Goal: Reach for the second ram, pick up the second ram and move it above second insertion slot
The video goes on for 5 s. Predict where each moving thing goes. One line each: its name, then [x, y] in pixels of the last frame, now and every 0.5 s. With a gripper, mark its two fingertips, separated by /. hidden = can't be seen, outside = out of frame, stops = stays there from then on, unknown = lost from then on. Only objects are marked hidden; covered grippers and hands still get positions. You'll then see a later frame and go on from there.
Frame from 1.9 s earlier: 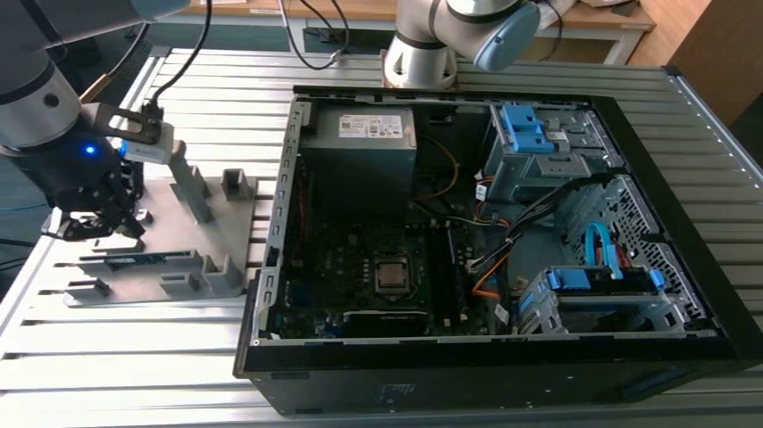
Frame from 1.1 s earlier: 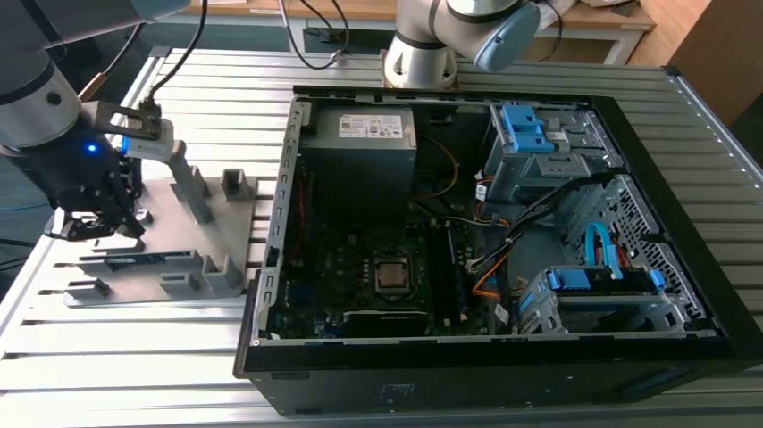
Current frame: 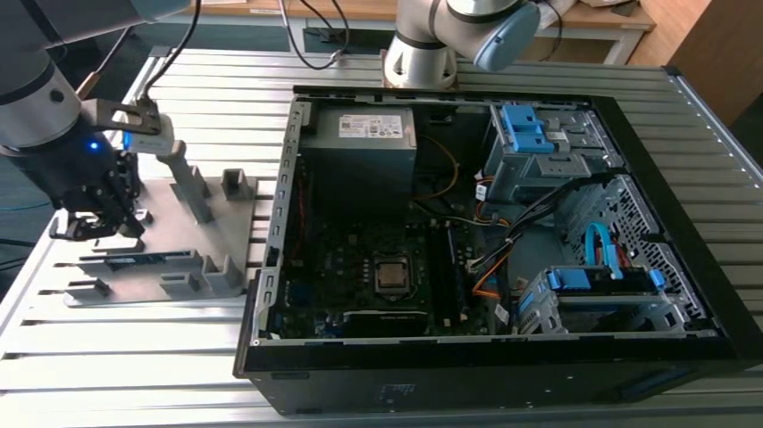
gripper: [133, 233]/[133, 233] [133, 233]/[132, 233] [132, 233]/[132, 233] [132, 233]/[132, 233] [132, 233]/[132, 233] [132, 233]/[132, 233] [131, 234]/[131, 234] [130, 241]/[130, 241] [130, 249]/[130, 249] stops

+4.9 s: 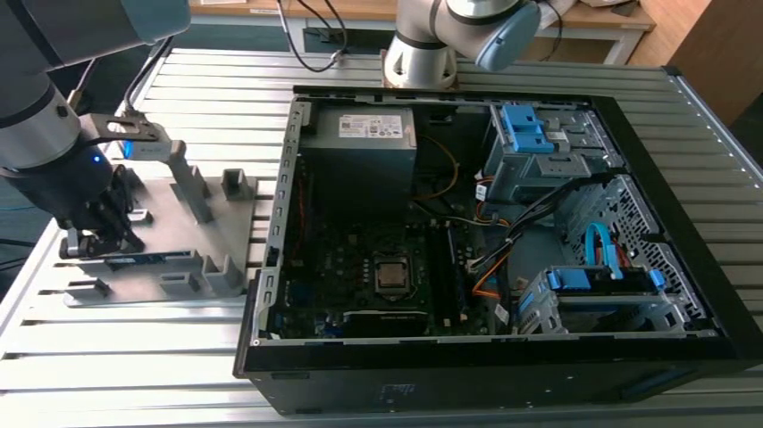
gripper: [130, 249]/[130, 249] [131, 246]/[129, 252] [133, 240]/[127, 258] [135, 243]/[129, 261] [138, 245]/[133, 262] [139, 249]/[134, 266] [139, 250]/[134, 267] [139, 250]/[134, 267] [138, 257]/[136, 260] stops

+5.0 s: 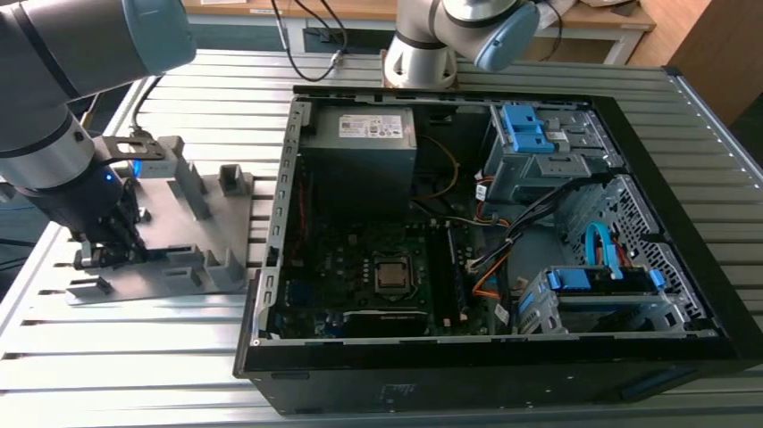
RAM stick: [137, 258] [136, 257] [134, 254] [130, 249] [128, 246] [125, 243] [123, 240] [122, 238] [120, 235] [118, 233] [116, 230]
gripper: [137, 257]/[137, 260] [137, 257]/[137, 260] [134, 254]/[134, 257] [130, 249]/[129, 251] [127, 245]/[127, 248] [125, 243]/[124, 246] [123, 240]/[122, 243] [121, 238]/[120, 241] [120, 236]/[119, 239] [118, 233]/[117, 236] [115, 230]/[114, 233]

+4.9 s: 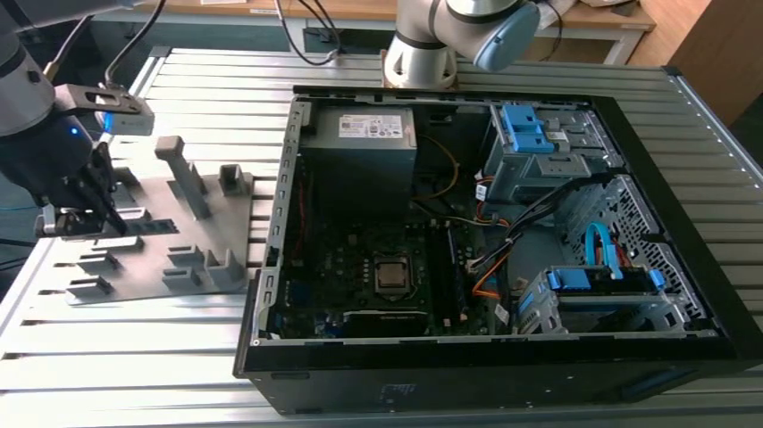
RAM stick: [117, 231] [114, 227] [112, 224] [110, 221] [107, 218] [104, 214] [101, 210] [97, 206] [94, 202] [90, 197] [86, 193]
gripper: [116, 231]/[115, 234] [113, 228]/[112, 231] [110, 225]/[109, 228] [108, 222]/[107, 225] [105, 218]/[104, 221] [102, 215]/[101, 218] [99, 211]/[98, 214] [96, 207]/[95, 210] [92, 203]/[91, 206] [88, 198]/[87, 201] [84, 193]/[83, 196]

